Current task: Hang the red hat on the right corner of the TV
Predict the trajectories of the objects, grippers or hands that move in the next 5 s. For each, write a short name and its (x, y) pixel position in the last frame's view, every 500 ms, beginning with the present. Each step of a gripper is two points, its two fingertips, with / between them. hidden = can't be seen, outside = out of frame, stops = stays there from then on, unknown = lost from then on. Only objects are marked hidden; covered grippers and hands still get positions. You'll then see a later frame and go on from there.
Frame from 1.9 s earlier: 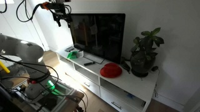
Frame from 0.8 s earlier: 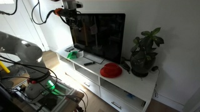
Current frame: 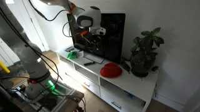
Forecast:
red hat: (111, 70) (111, 70) (111, 70) (111, 70) (111, 70) (111, 70) (111, 71) (113, 72) (116, 69) (119, 58) (120, 54)
gripper: (98, 51)/(92, 46) (99, 53)/(94, 49) (104, 58)/(100, 53) (108, 61)/(105, 57) (109, 65)/(106, 62) (110, 66)/(106, 63) (110, 66)/(108, 65) (111, 67)/(110, 67) (114, 65)/(113, 65) (115, 53)/(115, 53) (115, 48)/(115, 48)

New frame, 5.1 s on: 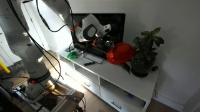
red hat: (120, 54) (128, 41) (127, 28) (123, 21) (120, 18) (119, 17) (119, 18) (121, 18) (121, 19) (121, 21) (121, 22)
gripper: (115, 48)/(115, 48) (122, 37)/(122, 37) (118, 26)/(118, 26) (116, 16)/(116, 16) (113, 13)/(113, 14) (114, 13)/(114, 14) (116, 13)/(115, 14) (119, 14)/(118, 15) (121, 17)/(120, 17) (122, 17)/(122, 17) (123, 19)/(122, 20)

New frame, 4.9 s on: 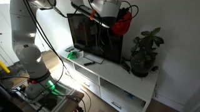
gripper: (123, 19)/(122, 19) (123, 20)/(122, 21) (124, 21)/(121, 24) (126, 19)/(118, 26) (125, 20)/(117, 27) (126, 17)/(117, 25) (125, 17)/(115, 24) (123, 21)/(112, 25) (118, 20)/(108, 22) (115, 15)/(106, 16) (114, 12)/(105, 14)

